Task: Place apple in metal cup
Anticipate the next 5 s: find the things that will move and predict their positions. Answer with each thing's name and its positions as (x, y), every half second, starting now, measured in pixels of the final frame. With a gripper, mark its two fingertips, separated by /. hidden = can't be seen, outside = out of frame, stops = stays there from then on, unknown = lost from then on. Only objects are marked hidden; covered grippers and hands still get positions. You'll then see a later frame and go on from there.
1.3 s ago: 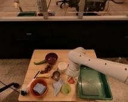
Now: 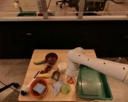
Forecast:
red apple: (70, 81) (70, 81) (70, 81) (66, 79) (63, 77) (59, 75) (57, 74) stops
robot's right gripper: (72, 85)/(66, 84) (71, 85)/(66, 84) (70, 84)/(67, 84) (66, 82)/(65, 82) (62, 80)/(61, 80) (58, 78)/(57, 78) (57, 77)/(56, 77) (57, 77)/(56, 77) (61, 76)/(52, 78) (63, 75)/(49, 77) (64, 75)/(49, 78)

